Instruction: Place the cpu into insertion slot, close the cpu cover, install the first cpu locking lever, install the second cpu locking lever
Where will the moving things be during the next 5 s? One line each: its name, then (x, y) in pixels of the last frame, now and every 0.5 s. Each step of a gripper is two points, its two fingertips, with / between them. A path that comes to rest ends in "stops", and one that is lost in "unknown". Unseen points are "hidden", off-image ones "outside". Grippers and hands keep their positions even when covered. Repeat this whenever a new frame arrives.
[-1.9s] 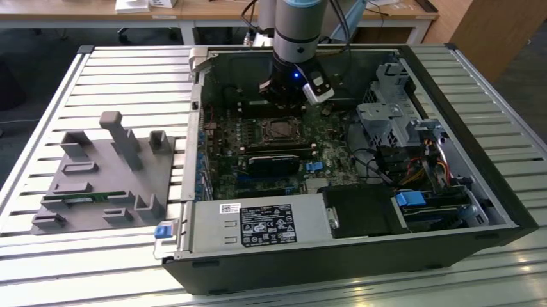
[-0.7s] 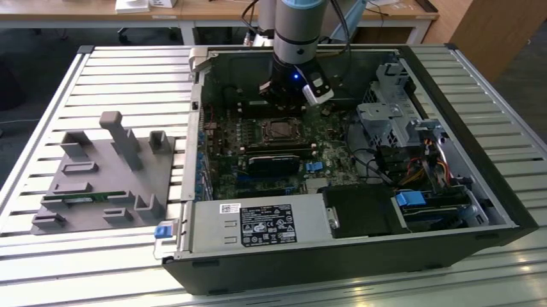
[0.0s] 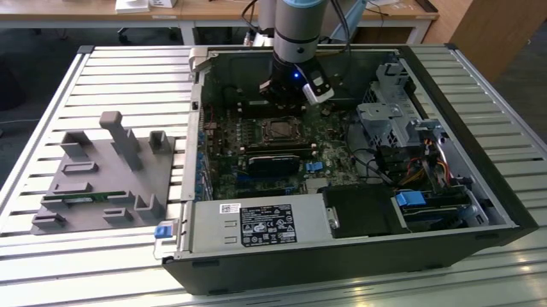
gripper: (285, 119)/(284, 119) (283, 116)/(282, 116) (280, 115)/(279, 115) (279, 112)/(278, 112) (277, 110)/(276, 110) (276, 110)/(275, 110) (276, 111)/(275, 111) (277, 111)/(276, 111) stops

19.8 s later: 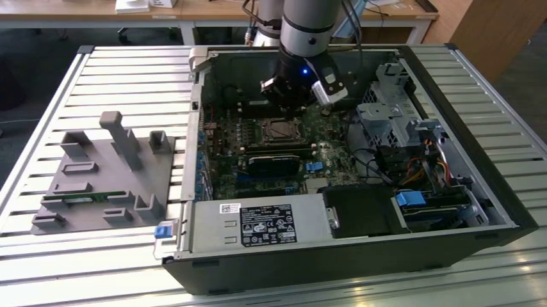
gripper: (288, 123)/(287, 123) (289, 127)/(288, 128) (289, 129)/(288, 129) (289, 132)/(288, 132) (290, 136)/(289, 136) (290, 140)/(289, 140) (281, 141)/(280, 141) (277, 140)/(277, 140) (277, 142)/(276, 142) (274, 143)/(273, 143) (272, 145)/(271, 145)

